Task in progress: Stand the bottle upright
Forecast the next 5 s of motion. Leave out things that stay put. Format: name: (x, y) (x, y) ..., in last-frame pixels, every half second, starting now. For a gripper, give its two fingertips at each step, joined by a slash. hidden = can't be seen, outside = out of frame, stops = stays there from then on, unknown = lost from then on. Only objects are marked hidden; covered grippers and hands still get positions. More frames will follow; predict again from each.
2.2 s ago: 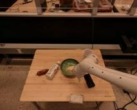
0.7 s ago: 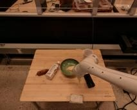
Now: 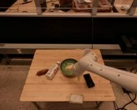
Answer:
robot's right gripper: (76, 79)/(65, 70) (66, 66)/(52, 61) (61, 57)/(46, 54) (60, 61)/(47, 58) (59, 62)/(46, 58) (58, 63)/(45, 59) stops

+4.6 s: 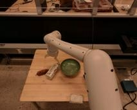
robot's right gripper: (58, 63)/(45, 59) (57, 64)/(45, 58) (55, 67)/(43, 62) (55, 69)/(42, 64) (55, 70)/(43, 65) (56, 70)/(44, 65) (57, 70)/(45, 65) (57, 68)/(45, 63) (56, 68)/(44, 63) (55, 69)/(44, 63) (55, 70)/(43, 66)

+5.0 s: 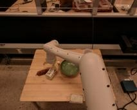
plastic bottle with white label: (53, 71) (53, 71) (53, 71) (53, 71) (53, 71) (52, 69) (52, 67) (50, 65) (47, 64) (45, 64) (44, 65)
robot's right gripper: (55, 70)/(43, 66) (55, 72)/(43, 67) (56, 73)/(45, 68) (55, 73)/(48, 70) (51, 72)/(50, 72) (51, 69)/(50, 69) (50, 69)/(49, 69) (48, 68)/(47, 68) (44, 66)/(43, 66) (43, 65)/(43, 65) (42, 69)/(41, 69)

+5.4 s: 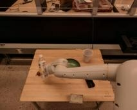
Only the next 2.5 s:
plastic bottle with white label: (43, 67) (40, 66) (38, 67) (39, 67) (40, 67) (40, 68)
robot's right gripper: (41, 70)/(40, 70) (39, 69)/(38, 69) (37, 70)/(36, 70) (38, 69)/(37, 70) (38, 70)/(37, 71) (38, 71)/(38, 72)

